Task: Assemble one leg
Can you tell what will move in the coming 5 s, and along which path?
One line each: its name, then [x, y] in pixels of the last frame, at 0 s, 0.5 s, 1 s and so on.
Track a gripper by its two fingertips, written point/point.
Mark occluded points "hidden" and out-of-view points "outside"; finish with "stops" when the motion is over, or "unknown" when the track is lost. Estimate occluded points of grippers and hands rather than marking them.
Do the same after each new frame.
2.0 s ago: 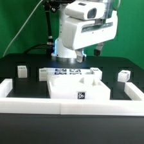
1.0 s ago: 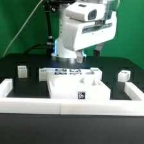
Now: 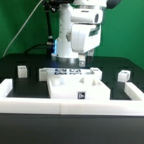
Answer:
white square tabletop: [77, 87] [77, 87] [77, 87] [77, 87] [77, 87] [77, 87] [78, 87] [81, 87] [99, 90] [103, 91] [103, 91]
gripper: [83, 66]/[88, 62] [87, 69]/[84, 65] [86, 70]/[83, 66] [79, 77]/[75, 72] [79, 84]/[75, 77] [78, 81]/[76, 79] [77, 81]/[77, 80] [82, 81]/[82, 81] [99, 85]/[98, 84] [104, 86]/[103, 85] [105, 88]/[102, 84]

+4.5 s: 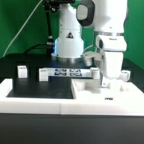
gripper: [104, 86]/[103, 85] [105, 88]/[102, 84] [106, 89]/[101, 83] [106, 77]/[102, 72] [106, 71]/[104, 67] [99, 72]/[108, 69] [96, 72]/[111, 70] [100, 71]/[119, 71] [104, 72]/[123, 73] [110, 71]/[129, 72] [110, 71]/[129, 73]

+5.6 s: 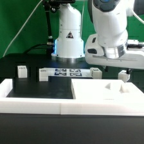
white table leg with tags: [124, 76] [124, 76] [124, 76] [122, 76] [121, 76] [120, 60] [122, 56] [116, 57] [110, 58] [122, 57] [120, 59]
gripper: [108, 71]/[127, 73] [113, 72]/[131, 75] [114, 75]/[132, 78] [118, 76]/[127, 77] [119, 76]/[127, 77] [116, 59]/[125, 59] [119, 57]/[127, 57] [105, 56]/[113, 56] [106, 56]/[115, 56] [117, 54]/[126, 53] [116, 56]/[125, 55]

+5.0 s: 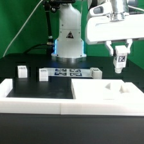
white table leg with tags: [120, 59] [124, 56] [121, 62] [124, 73] [126, 73] [130, 77] [131, 80] [130, 79] stops
gripper: [116, 56]/[125, 55] [119, 52]/[129, 52] [117, 53]/[127, 53] [118, 69]/[129, 69] [121, 69]/[131, 68] [124, 73]/[135, 73] [126, 78]/[137, 77] [124, 77]/[134, 77] [119, 78]/[138, 78] [117, 77]/[141, 76] [119, 70]/[143, 69]

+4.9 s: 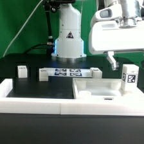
gripper: [119, 69]/[143, 68] [116, 73]/[140, 71] [115, 73]/[140, 70] [122, 72]/[133, 71] [123, 72]/[135, 72] [125, 71]/[134, 73] [122, 71]/[137, 74] [112, 73]/[138, 74] [113, 74]/[139, 73] [115, 75]/[139, 72] [121, 74]/[132, 73]

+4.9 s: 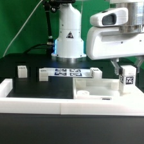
gripper: [122, 74]/[132, 73] [121, 74]/[133, 74] [126, 74]/[136, 76] [128, 74]/[134, 77] [122, 74]/[139, 78] [116, 75]/[142, 77] [114, 76]/[141, 76] [121, 76]/[134, 76] [121, 76]/[133, 77] [128, 76]/[135, 78] [128, 75]/[132, 79]

